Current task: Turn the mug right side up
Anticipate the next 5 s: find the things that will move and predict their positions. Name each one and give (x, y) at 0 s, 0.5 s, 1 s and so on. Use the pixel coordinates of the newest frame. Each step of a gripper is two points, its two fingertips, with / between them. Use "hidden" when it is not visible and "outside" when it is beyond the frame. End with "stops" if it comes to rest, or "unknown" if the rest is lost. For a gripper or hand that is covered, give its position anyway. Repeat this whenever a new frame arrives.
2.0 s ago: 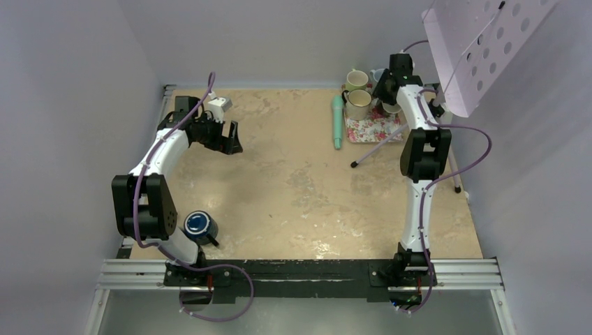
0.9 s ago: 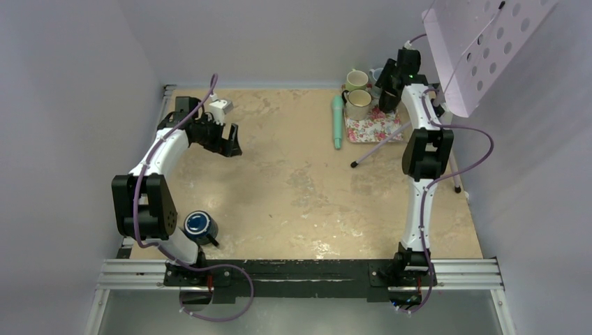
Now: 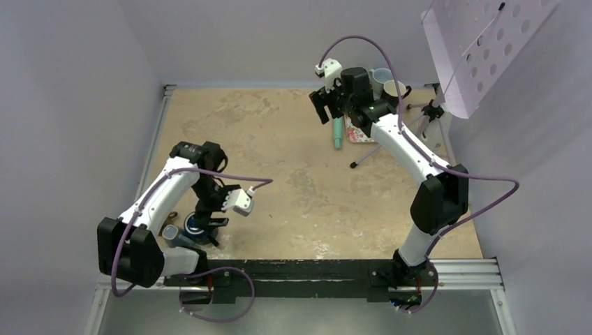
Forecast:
dark blue mug: (200, 227) (199, 226) (203, 212) (222, 160) (254, 141) (259, 137) (294, 132) (330, 126) (358, 124) stops
robot's left gripper: (222, 211)/(213, 233) (219, 229)/(210, 245) (219, 214)/(218, 215) (241, 147)/(243, 149) (265, 119)/(267, 120) (269, 114)/(271, 115) (239, 117)/(258, 131) (225, 143)/(239, 163) (221, 150)/(233, 172) (220, 155)/(229, 178) (185, 186)/(185, 209)
robot's right gripper: (319, 110)/(338, 97) (321, 118)/(341, 105) (319, 118)/(339, 105) (313, 122)/(332, 110) (274, 145)/(286, 132) (260, 147)/(260, 147) (321, 122)/(322, 122) (353, 134)/(354, 133) (352, 132)/(353, 131) (349, 128)/(356, 122) (337, 110)/(346, 102)

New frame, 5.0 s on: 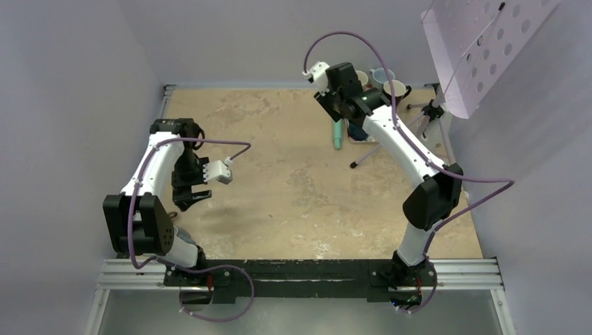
small grey mug: (179, 237) (179, 237) (179, 237) (179, 237) (179, 237) (179, 237) (185, 224) (202, 213) (221, 203) (229, 195) (229, 190)
robot's left gripper: (186, 187)/(185, 210) (184, 211)/(186, 232) (185, 209)/(186, 214) (170, 199)/(179, 219) (169, 219)/(179, 238) (168, 231)/(177, 246) (175, 217)/(183, 230) (210, 187)/(215, 201) (232, 183)/(235, 201) (251, 192)/(239, 216) (241, 197)/(240, 198)
robot's right gripper: (335, 110)/(343, 103) (325, 132)/(333, 125) (324, 131)/(332, 124) (327, 135)/(334, 127) (328, 138)/(335, 131) (329, 145)/(336, 138) (327, 144)/(335, 137) (331, 148)/(338, 141) (332, 152)/(340, 145) (330, 152)/(338, 146) (332, 158)/(340, 151)

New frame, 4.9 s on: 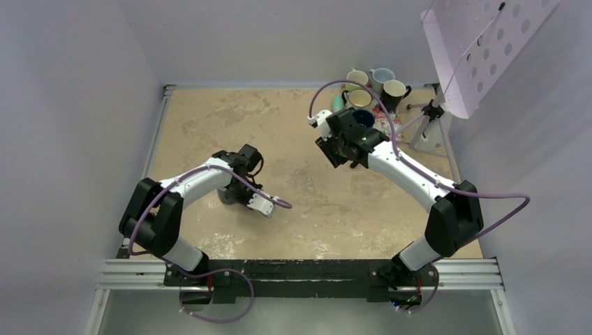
small grey mug: (228, 194) (235, 156) (251, 147) (267, 138) (295, 115) hidden hidden (383, 112) stops
robot's left gripper: (242, 197)/(239, 201) (249, 151)/(250, 153) (276, 123)/(277, 124) (283, 119)/(284, 120) (255, 114)/(273, 126) (236, 127)/(256, 143) (234, 130)/(254, 147) (234, 132)/(254, 149) (233, 131)/(253, 148) (233, 131)/(253, 148) (231, 133)/(247, 153)
robot's right gripper: (332, 158)/(340, 152) (324, 151)/(332, 145) (287, 142)/(298, 132) (277, 143)/(278, 141) (311, 112)/(312, 112) (374, 94)/(375, 94) (376, 112)/(377, 112) (372, 110)/(373, 110) (375, 113)/(376, 113) (372, 109)/(379, 110) (372, 100)/(381, 100)

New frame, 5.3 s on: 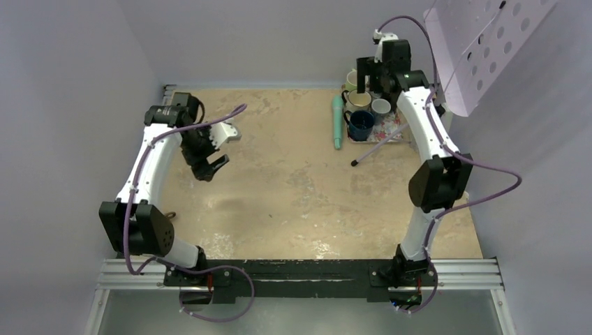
brown mug: (165, 223) hidden hidden hidden (218, 145) (247, 131) (252, 131) (257, 131) (283, 119) (309, 107) (350, 100)
robot's left gripper: (200, 157)/(211, 179) (169, 197)/(177, 214) (168, 212)/(171, 219) (182, 179)/(182, 180) (231, 123)/(231, 124) (252, 108)/(252, 108) (258, 112)/(258, 113) (257, 115)/(257, 115) (258, 115)/(258, 115) (241, 105)/(255, 113) (226, 114)/(245, 123)
robot's right gripper: (360, 86)/(387, 84) (322, 107)/(347, 96) (319, 110)/(344, 99) (315, 110)/(340, 99) (269, 139)/(287, 126) (256, 142)/(268, 130) (256, 145)/(268, 134) (264, 139)/(278, 124) (250, 136)/(257, 128) (268, 130)/(268, 129) (358, 90)/(359, 90)

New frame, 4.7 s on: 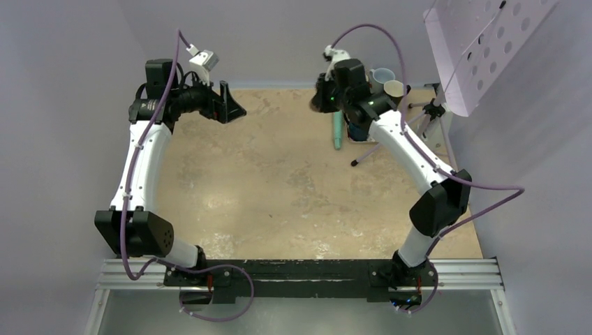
brown mug: (321, 102) (364, 107) (385, 118) (387, 118) (390, 122) (392, 125) stops
robot's left gripper: (227, 102)/(246, 111) (227, 122)/(245, 130) (227, 123)/(245, 132) (227, 123)/(245, 133) (227, 123)/(245, 133) (227, 123)/(245, 133) (226, 123)/(245, 133) (226, 124)/(245, 134) (227, 125)/(245, 134) (227, 134)/(246, 142) (207, 149)/(231, 163)
robot's right gripper: (315, 101)/(316, 101) (366, 104)/(367, 104) (380, 115)/(381, 115) (383, 116)/(383, 116) (384, 117)/(384, 118) (386, 121)/(387, 121) (389, 121)/(393, 123) (392, 116)/(398, 119) (384, 110)/(393, 112) (349, 115)/(375, 111) (346, 141)/(372, 129)

